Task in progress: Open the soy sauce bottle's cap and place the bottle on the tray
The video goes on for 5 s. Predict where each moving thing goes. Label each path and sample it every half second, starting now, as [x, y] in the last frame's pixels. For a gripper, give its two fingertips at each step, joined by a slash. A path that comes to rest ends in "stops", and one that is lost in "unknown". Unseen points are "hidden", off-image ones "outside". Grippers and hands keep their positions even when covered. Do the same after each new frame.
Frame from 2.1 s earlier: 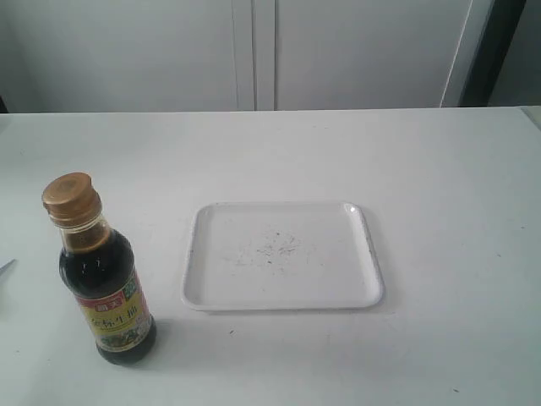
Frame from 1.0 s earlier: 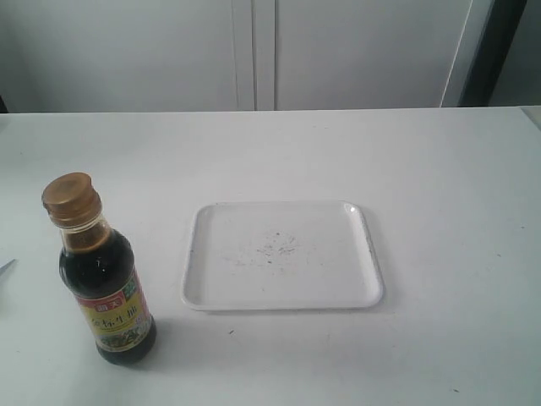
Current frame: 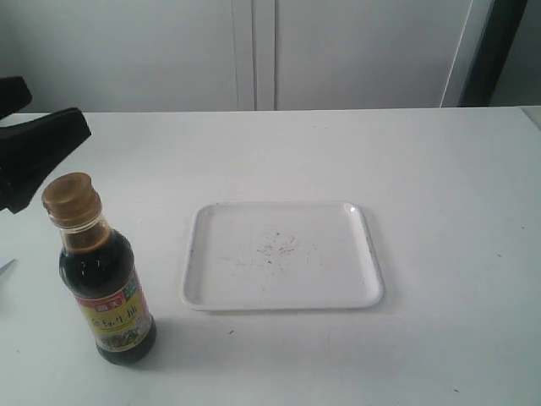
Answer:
robot's left gripper: [33, 88]/[87, 116] [66, 126]/[112, 155] [98, 145]/[139, 182] [93, 172]/[139, 215] [91, 202]/[139, 245] [96, 216]/[143, 255] [102, 230]/[148, 267] [108, 251]/[153, 289] [115, 260]/[146, 287] [120, 264]/[149, 299] [120, 264]/[149, 301]

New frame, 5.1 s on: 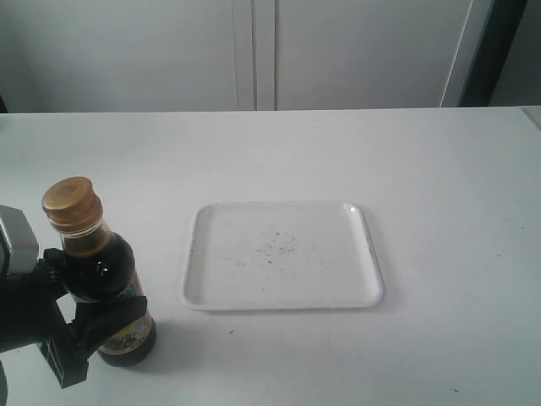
robot's right gripper: outside outside outside [438, 28]/[438, 28] [340, 102]/[340, 102] [264, 163]/[264, 163] [191, 178]/[191, 178] [150, 183]/[150, 182] [115, 176]/[115, 176] [110, 181]/[110, 180] [109, 202]/[109, 202]

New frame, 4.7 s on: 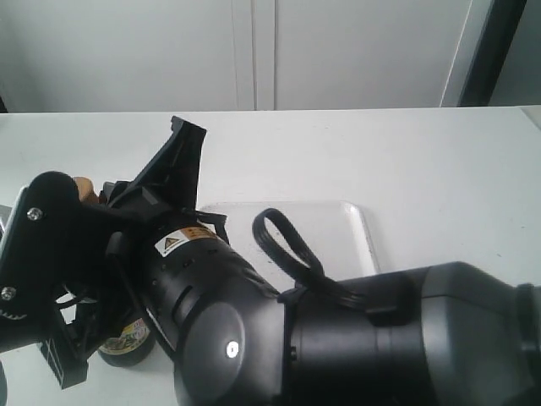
soy sauce bottle with flip cap: [102, 277] [102, 277] [102, 276] [100, 274] [100, 274] [100, 274] [100, 274] [100, 274] [82, 246] [95, 189] [155, 173]
robot's left gripper: [121, 265]/[149, 303] [121, 264]/[149, 301] [121, 265]/[149, 302] [121, 264]/[149, 301] [121, 265]/[149, 302] [121, 265]/[149, 302] [121, 265]/[149, 302] [120, 264]/[148, 300] [102, 241]/[135, 277] [97, 183]/[137, 201] [164, 158]/[205, 175]
robot's right gripper: [109, 190]/[109, 190] [105, 189]/[105, 189] [94, 185]/[94, 185] [33, 162]/[34, 161] [66, 128]/[66, 128] [108, 107]/[108, 107] [192, 182]/[192, 182] [380, 168]/[380, 168] [410, 164]/[410, 164] stops

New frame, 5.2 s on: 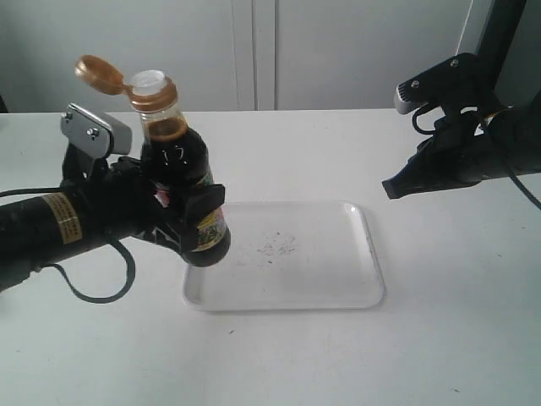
soy sauce bottle with flip cap: [178, 171] [235, 173] [262, 181] [269, 184] stops
robot's left gripper: [190, 169]/[229, 186] [240, 170]/[279, 188] [269, 175]/[307, 193] [268, 182]/[306, 199] [261, 168]/[316, 194] [251, 143]/[310, 170] [243, 105]/[307, 133] [232, 53]/[303, 81] [162, 40]/[166, 41] [23, 85]/[26, 85] outside
robot's right gripper: [411, 168]/[412, 168] [431, 173]/[431, 173] [432, 178]/[432, 178] [432, 175]/[432, 175] [432, 175]/[432, 175] [432, 175]/[432, 175] [432, 174]/[432, 174] [432, 174]/[432, 174] [432, 171]/[432, 171] [434, 143]/[434, 143] [424, 133]/[424, 133]

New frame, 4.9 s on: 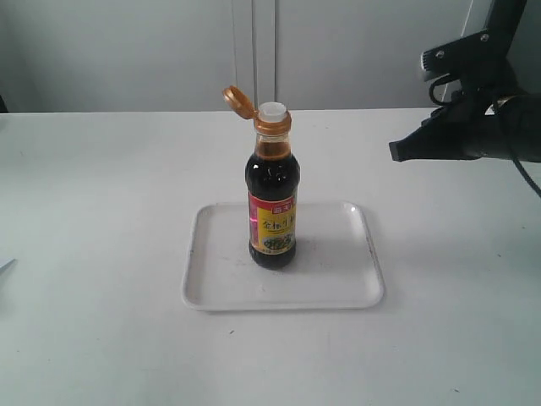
robot's left gripper: outside [2, 202]/[6, 202] outside outside outside outside outside outside outside outside outside
robot's right gripper: [424, 131]/[424, 131] [433, 173]/[433, 173] [494, 151]/[494, 151] outside outside outside outside stops

